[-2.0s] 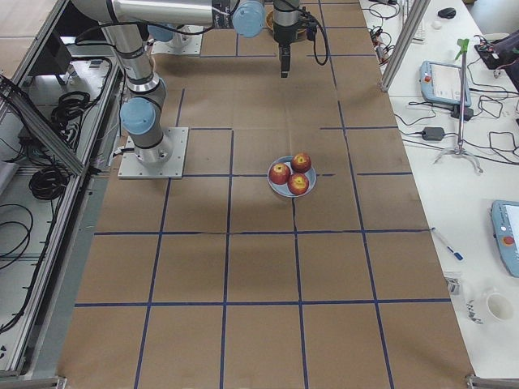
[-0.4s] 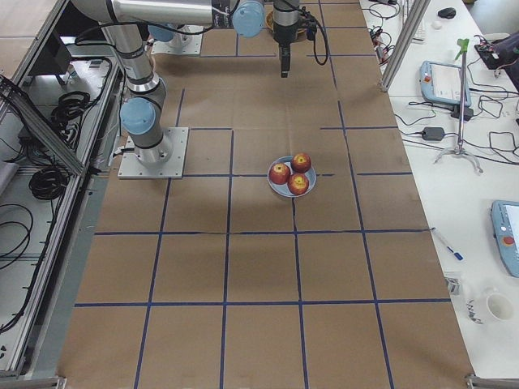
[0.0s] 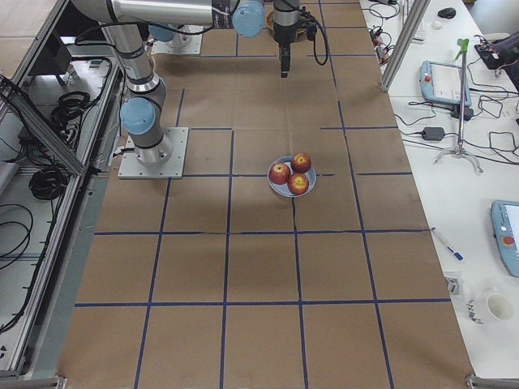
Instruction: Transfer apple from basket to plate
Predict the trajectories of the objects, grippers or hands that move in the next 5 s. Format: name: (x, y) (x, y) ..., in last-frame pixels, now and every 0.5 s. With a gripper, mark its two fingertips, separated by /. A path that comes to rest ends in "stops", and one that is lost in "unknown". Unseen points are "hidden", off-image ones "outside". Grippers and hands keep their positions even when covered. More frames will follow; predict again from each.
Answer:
robot's left gripper: outside outside outside outside/(285, 4) (295, 5)/(288, 15) (296, 15)/(289, 23) (294, 19)/(287, 27) (293, 22)/(286, 29) (292, 24)/(286, 30) (294, 22)/(290, 26) (298, 16)/(295, 21)

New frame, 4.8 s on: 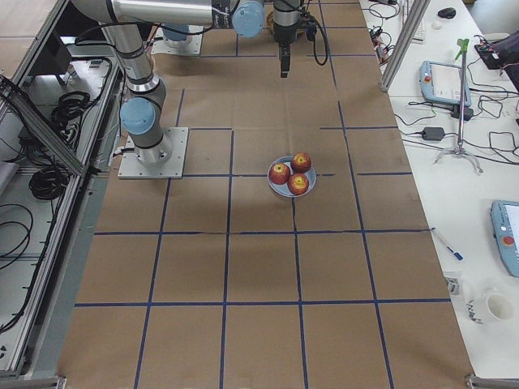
red-yellow apple: hidden hidden hidden (294, 54) (296, 71) (296, 80) (294, 81) stops
robot's left gripper: (297, 17)/(294, 22) (298, 19)/(295, 25) (292, 38)/(291, 45) (292, 62)/(291, 69) (296, 77)/(295, 84) (292, 80)/(291, 87) (289, 81)/(289, 88) (289, 78)/(288, 89) (296, 65)/(294, 78) (295, 26)/(292, 39) outside/(280, 3)
robot's right gripper: (283, 61)/(284, 77) (283, 61)/(284, 77) (283, 61)/(284, 77) (283, 61)/(284, 77) (283, 61)/(284, 77) (283, 61)/(284, 77) (283, 61)/(284, 77) (283, 61)/(284, 77) (283, 61)/(284, 77) (284, 60)/(286, 76) (290, 52)/(292, 67)

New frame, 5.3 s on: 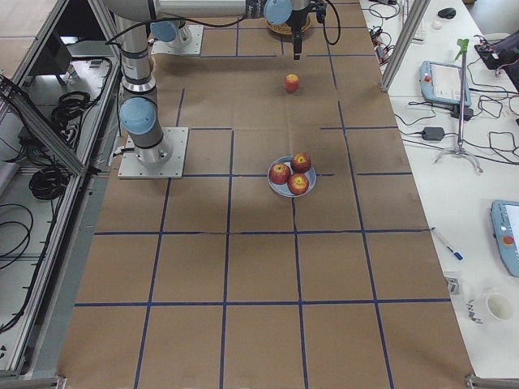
red-yellow apple: (292, 83) (292, 83) (292, 82) (292, 82) (293, 80) (300, 74) (301, 102) (298, 125) (294, 142) (293, 154) (294, 162)
robot's right gripper: (296, 44)/(297, 59) (298, 53)/(298, 67) (296, 72)/(297, 84) (292, 78)/(293, 90) (294, 80)/(295, 87) (302, 74)/(302, 81) (304, 97)/(305, 106) (297, 130)/(300, 140) (293, 148)/(297, 158) (295, 159)/(298, 169) (295, 159)/(298, 171)

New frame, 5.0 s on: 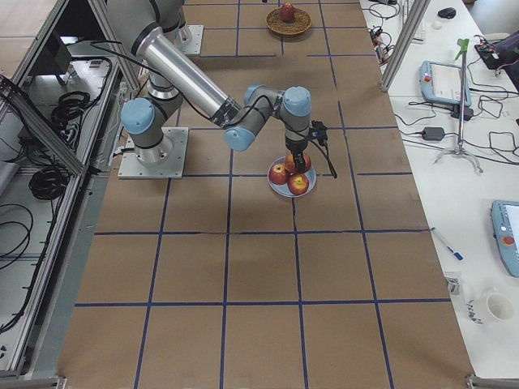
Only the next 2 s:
robot's right gripper: (295, 159)/(298, 171) (298, 149)/(304, 167) (300, 109)/(306, 128) (285, 71)/(287, 88) (279, 59)/(281, 76)

